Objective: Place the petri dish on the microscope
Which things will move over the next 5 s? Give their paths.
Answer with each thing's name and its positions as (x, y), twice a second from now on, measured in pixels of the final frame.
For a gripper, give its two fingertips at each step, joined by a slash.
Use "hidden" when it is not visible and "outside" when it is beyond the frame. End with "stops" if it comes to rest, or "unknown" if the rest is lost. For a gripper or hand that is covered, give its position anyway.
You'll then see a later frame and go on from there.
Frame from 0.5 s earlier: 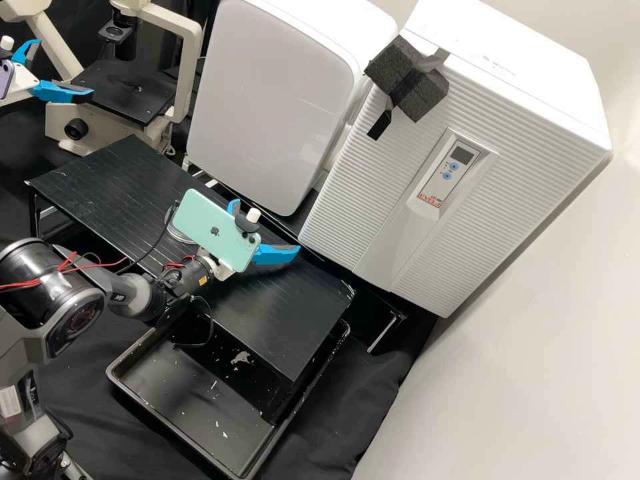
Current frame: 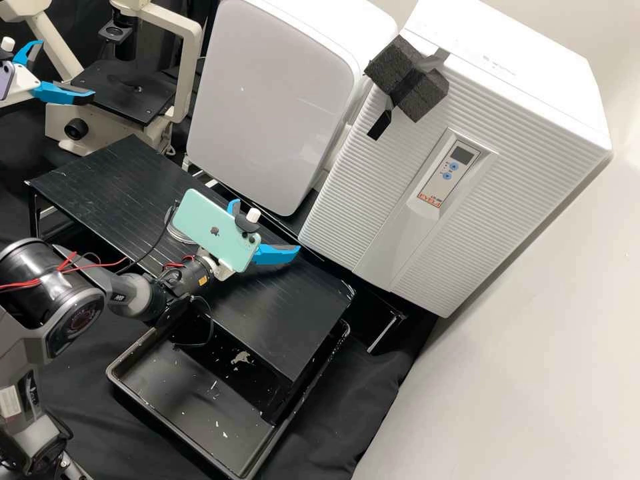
left gripper: (43, 41)/(95, 93) (89, 83)/(117, 140) (136, 126)/(139, 186) (182, 168)/(161, 233) (192, 182)/(177, 243) (199, 192)/(184, 251) (201, 194)/(186, 253) (202, 196)/(188, 255) (202, 197)/(189, 255) (202, 198)/(190, 254) (200, 202)/(193, 250)

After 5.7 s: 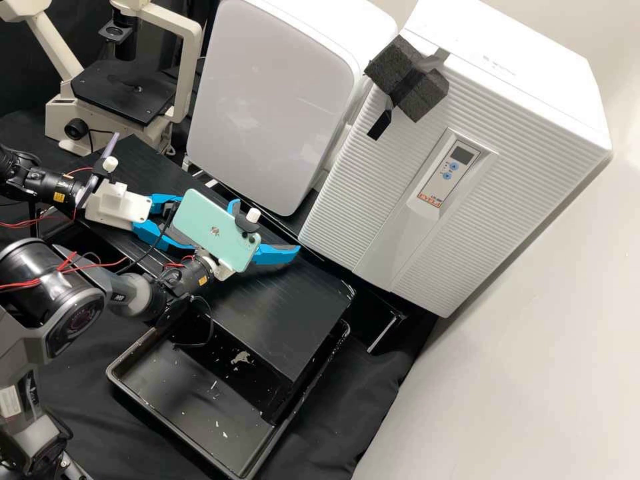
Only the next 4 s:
clear petri dish: (190, 225) (176, 207) (151, 161) (126, 108) (116, 90) (118, 80) stops
left gripper: (200, 204)/(194, 248) (185, 185)/(180, 227) (154, 138)/(157, 177) (121, 86)/(139, 120) (107, 70)/(133, 100) (108, 61)/(137, 88) (108, 59)/(138, 89) (106, 60)/(139, 93) (53, 62)/(103, 101)

